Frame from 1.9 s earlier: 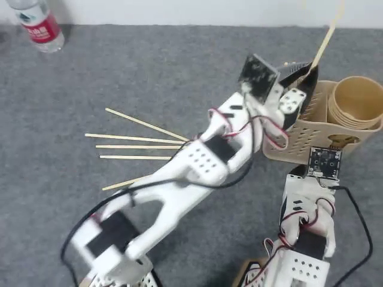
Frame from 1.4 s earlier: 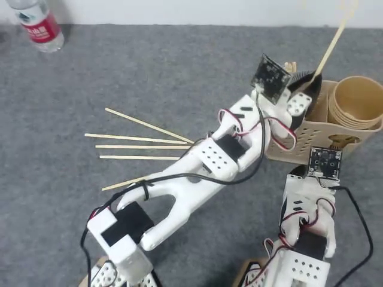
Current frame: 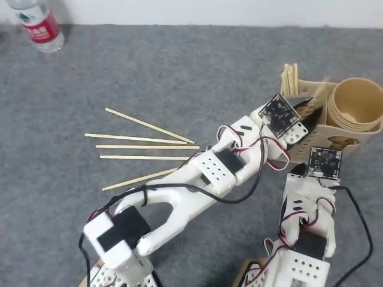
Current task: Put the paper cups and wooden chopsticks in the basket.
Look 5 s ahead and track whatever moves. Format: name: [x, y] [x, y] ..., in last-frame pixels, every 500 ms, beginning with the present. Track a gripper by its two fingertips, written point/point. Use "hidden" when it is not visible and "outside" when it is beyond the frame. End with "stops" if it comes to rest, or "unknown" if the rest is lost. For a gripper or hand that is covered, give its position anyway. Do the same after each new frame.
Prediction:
wooden chopstick: [307, 106] [309, 115] stops
wooden chopstick: [150, 126] [150, 126] [150, 126] [150, 126] [150, 126] [150, 126] [150, 126] [152, 122] stops
left gripper: [313, 97]/[323, 106] [283, 86]/[293, 96] [175, 96]/[181, 111] [145, 107]/[148, 123] [139, 117]/[139, 132] [135, 117]/[135, 138] [136, 117]/[136, 138] [140, 115]/[140, 136] [144, 113]/[143, 135] [145, 114]/[145, 132] [146, 117]/[146, 129]

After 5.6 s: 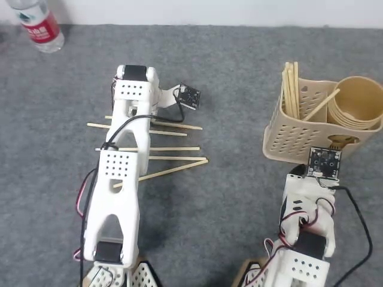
wooden chopstick: [309, 117] [309, 117] [309, 117] [309, 117] [309, 117] [309, 117] [309, 117] [309, 117] [309, 117] [297, 114] [266, 109]
wooden chopstick: [154, 123] [194, 77] [265, 55] [272, 44] [312, 62] [312, 84] [310, 85] stops
beige plastic basket: [320, 123] [320, 123] [320, 123] [320, 123] [320, 123] [320, 123] [320, 123] [320, 123] [320, 123] [308, 120] [278, 113]
stack of brown paper cups: [354, 108] [354, 108] [354, 108] [354, 108] [354, 108] [354, 108] [354, 108] [354, 108] [354, 108] [341, 104] [307, 95]
left gripper: [148, 120]/[147, 125] [187, 75]/[189, 80] [258, 54]/[262, 59] [268, 44]/[277, 45] [309, 62]/[316, 65] [299, 66]/[312, 73] [250, 61]/[263, 66] [176, 86]/[186, 88] [109, 137]/[115, 137] [110, 149]/[116, 149] [110, 149]/[116, 149]
right gripper: [301, 166]/[306, 166] [301, 166]/[306, 166] [301, 166]/[306, 166] [301, 166]/[306, 166] [301, 166]/[306, 166] [301, 166]/[306, 166] [301, 166]/[306, 166] [314, 163]/[320, 163] [350, 141]/[357, 142] [363, 108]/[368, 109] [326, 93]/[332, 93]

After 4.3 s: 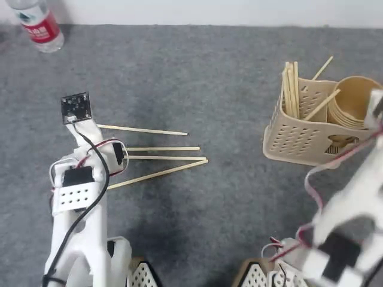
wooden chopstick: [309, 117] [278, 111] [247, 106] [224, 100] [203, 94] [210, 96] [213, 98] stops
wooden chopstick: [309, 85] [309, 85] [309, 85] [309, 85] [309, 85] [309, 85] [309, 85] [309, 85] [309, 85] [291, 81] [297, 85]
beige plastic basket: [320, 123] [290, 116] [260, 109] [237, 102] [215, 95] stops
stack of brown paper cups: [354, 108] [320, 99] [286, 90] [260, 80] [236, 69] [237, 67] stops
right gripper: [377, 114]/[382, 115] [341, 99]/[346, 100] [305, 83]/[311, 84] [280, 75]/[286, 75] [258, 68]/[264, 68] [299, 65]/[310, 66] [311, 73]/[326, 75] [302, 83]/[320, 85] [300, 87]/[314, 89] [287, 86]/[294, 86] [295, 88]/[300, 88]

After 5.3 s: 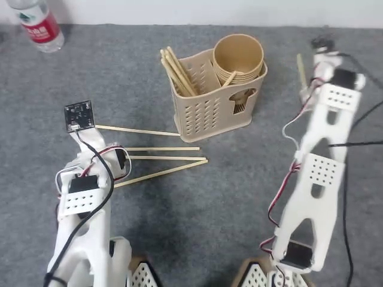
wooden chopstick: [305, 88] [342, 39] [293, 41] [244, 43] [197, 37] [131, 64] [104, 103] stops
left gripper: [114, 154]/[120, 154] [114, 154]/[120, 154] [114, 154]/[120, 154] [114, 154]/[120, 154] [112, 153]/[118, 153] [112, 153]/[118, 153] [112, 153]/[118, 153] [113, 153]/[118, 159] [115, 152]/[119, 169] [121, 143]/[122, 163] [124, 149]/[125, 161]
right gripper: [302, 90]/[308, 90] [339, 45]/[345, 45] [290, 45]/[297, 44] [241, 44]/[249, 42] [212, 43]/[218, 42] [194, 51]/[199, 50] [212, 57]/[217, 55] [250, 88]/[255, 87] [276, 141]/[282, 140] [274, 149]/[280, 148] [274, 148]/[280, 147]

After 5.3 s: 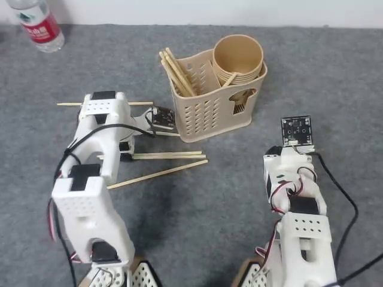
wooden chopstick: [150, 154] [157, 139] [164, 124] [171, 109] [182, 97] [193, 85] [197, 80] [191, 85] stops
left gripper: [126, 153]/[127, 160] [135, 140]/[136, 146] [143, 127]/[146, 133] [152, 114]/[156, 119] [170, 94]/[178, 98] [187, 74]/[201, 78] [171, 72]/[185, 78] [104, 98]/[111, 111] [111, 100]/[115, 111] [117, 102]/[119, 110] [117, 102]/[117, 108]

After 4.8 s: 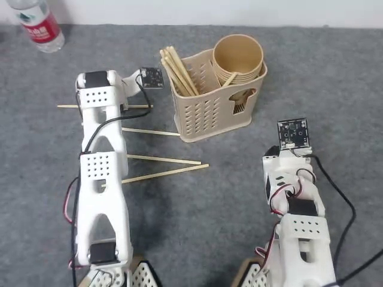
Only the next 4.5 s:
wooden chopstick: [105, 106] [94, 103] [91, 103] [134, 82] [191, 31] [199, 33] [203, 77] [212, 96] stops
left gripper: [121, 103]/[122, 109] [109, 99]/[110, 105] [104, 98]/[105, 104] [139, 78]/[141, 84] [190, 25]/[196, 28] [196, 29]/[203, 29] [183, 60]/[205, 61] [145, 103]/[162, 116] [123, 122]/[128, 146] [122, 118]/[125, 142]

